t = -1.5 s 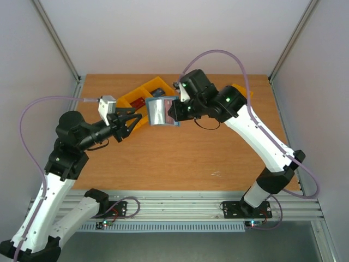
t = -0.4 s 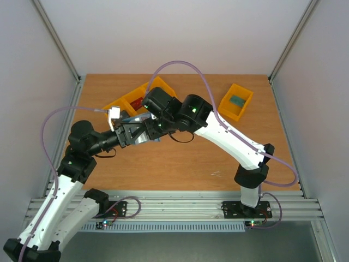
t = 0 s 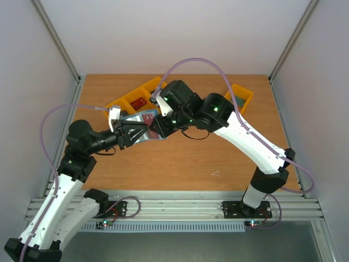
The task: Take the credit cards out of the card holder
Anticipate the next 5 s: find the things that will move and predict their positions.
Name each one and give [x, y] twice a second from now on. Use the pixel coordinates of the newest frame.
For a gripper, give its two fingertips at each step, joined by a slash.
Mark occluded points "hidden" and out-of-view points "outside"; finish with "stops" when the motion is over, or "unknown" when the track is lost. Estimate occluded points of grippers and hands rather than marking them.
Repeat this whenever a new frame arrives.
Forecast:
blue card holder: [143, 126] [145, 122] [146, 119] [147, 120] [148, 123] [149, 125] [151, 121] [156, 120] [157, 122] [156, 121] [155, 116]
red VIP card: [152, 126] [153, 124] [154, 121] [156, 122] [157, 125] [157, 127] [159, 123] [163, 121] [163, 123] [162, 122] [162, 117]
robot's left gripper: [145, 124]/[147, 127] [146, 125]/[147, 129] [149, 123]/[149, 124] [149, 120]/[149, 120] [149, 127]/[149, 127] [149, 127]/[149, 130] [148, 118]/[148, 125] [144, 111]/[144, 117] [156, 117]/[157, 121] [154, 117]/[157, 120] [156, 112]/[157, 114]
robot's right gripper: [152, 129]/[153, 127] [153, 129]/[154, 128] [154, 127]/[155, 125] [156, 123]/[157, 121] [157, 129]/[158, 124] [158, 130]/[158, 128] [157, 125]/[158, 123] [166, 122]/[166, 121] [162, 125]/[163, 124] [162, 127]/[163, 125] [161, 120]/[162, 119]

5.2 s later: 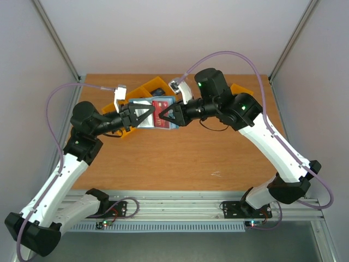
blue card holder: [154, 113] [156, 120] [157, 124] [156, 126] stops
red VIP card: [161, 115] [162, 122] [163, 126] [162, 128] stops
robot's left gripper: [155, 109]/[155, 109] [155, 116]/[155, 116] [155, 120]/[155, 120] [154, 123]/[154, 123] [154, 123]/[154, 123] [155, 128]/[155, 131] [156, 131]/[156, 131] stops
robot's right gripper: [159, 117]/[160, 116] [161, 125]/[163, 120] [165, 129]/[165, 126] [165, 132]/[167, 124] [168, 130]/[168, 129] [167, 129]/[167, 128] [168, 131]/[169, 128] [173, 131]/[173, 127] stops

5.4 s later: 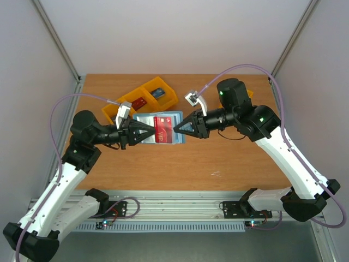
blue card holder: [159, 128] [159, 127] [162, 128] [175, 125] [184, 128] [177, 146] [176, 157] [177, 160] stops
red VIP card: [163, 130] [163, 129] [163, 129] [159, 127] [152, 122] [147, 113] [146, 107] [149, 111] [156, 120] [162, 124] [166, 123]
robot's left gripper: [155, 130]/[155, 131] [157, 129]/[156, 131] [156, 129]/[156, 129] [153, 128]/[153, 128] [146, 124]/[146, 124] [141, 116]/[141, 116] [140, 110]/[140, 110] [142, 110]/[142, 110] [149, 122]/[149, 122] [152, 124]/[152, 128] [136, 120]/[144, 133]
robot's right gripper: [175, 130]/[176, 128] [175, 129]/[175, 128] [177, 130]/[178, 129] [188, 130]/[188, 129] [199, 124]/[200, 123] [185, 145]/[185, 145] [184, 157]/[185, 157] [189, 137]/[204, 130] [165, 132]/[167, 118] [163, 126]/[163, 126] [171, 124]/[171, 124]

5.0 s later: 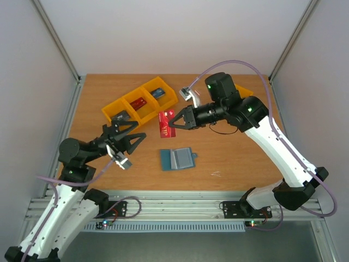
red VIP card: [167, 123] [160, 128] [153, 124] [148, 115] hidden [140, 104] stops
robot's left gripper: [139, 123]/[146, 134] [147, 133]/[149, 133] [149, 132]/[150, 132] [147, 126]/[147, 126] [137, 106]/[137, 106] [137, 90]/[137, 90] [135, 94]/[135, 94] [135, 98]/[136, 99] [133, 92]/[139, 102] [126, 70]/[136, 83] [137, 115]/[154, 124]
robot's right gripper: [170, 125]/[170, 125] [161, 130]/[161, 130] [156, 132]/[156, 132] [169, 120]/[182, 113] [208, 120]/[229, 113] [214, 116]/[234, 109] [216, 112]/[235, 107] [215, 109]/[234, 105] [215, 110]/[233, 105] [211, 114]/[227, 109] [192, 147]/[207, 139]

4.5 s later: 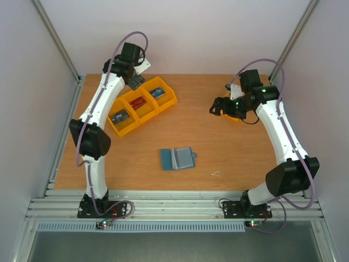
blue card holder: [178, 159] [178, 159] [178, 159] [178, 156] [179, 140] [179, 135] [178, 130] [178, 125] [179, 127] [176, 121] [170, 115]
robot's left gripper: [126, 69]/[137, 82] [139, 122]/[155, 129] [159, 154]/[174, 155] [171, 156]/[176, 157] [175, 136]/[175, 136] [172, 125]/[172, 125] [169, 120]/[169, 120] [169, 120]/[169, 121] [170, 121]/[171, 121] [168, 115]/[176, 127] [167, 112]/[178, 131]
robot's right gripper: [210, 115]/[226, 110] [191, 149]/[206, 141] [185, 161]/[201, 155] [182, 160]/[198, 155] [191, 142]/[204, 129] [198, 140]/[207, 118] [195, 133]/[202, 118] [193, 131]/[200, 118] [186, 133]/[194, 117] [181, 122]/[182, 121] [176, 116]/[177, 115]

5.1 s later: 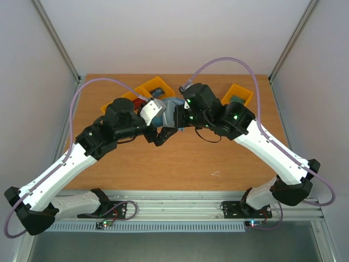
blue card holder: [168, 114] [169, 114] [170, 119] [172, 120] [172, 119] [170, 117] [170, 119] [169, 120] [170, 121] [171, 121] [179, 118]
robot's left gripper: [163, 111]/[177, 130] [155, 108]/[168, 123] [162, 115]/[169, 126] [168, 125]/[168, 125] [167, 125]/[167, 125] [167, 126]/[167, 126] [166, 128]/[166, 128] [166, 129]/[166, 129] [166, 129]/[166, 129] [166, 128]/[166, 130] [166, 127]/[166, 145]
robot's right gripper: [173, 114]/[174, 113] [172, 114]/[173, 113] [174, 120]/[175, 119] [181, 136]/[186, 120] [192, 130]/[196, 122] [188, 130]/[192, 121] [190, 131]/[197, 117] [191, 130]/[198, 117] [181, 138]/[187, 118] [183, 129]/[183, 127] [188, 126]/[189, 125]

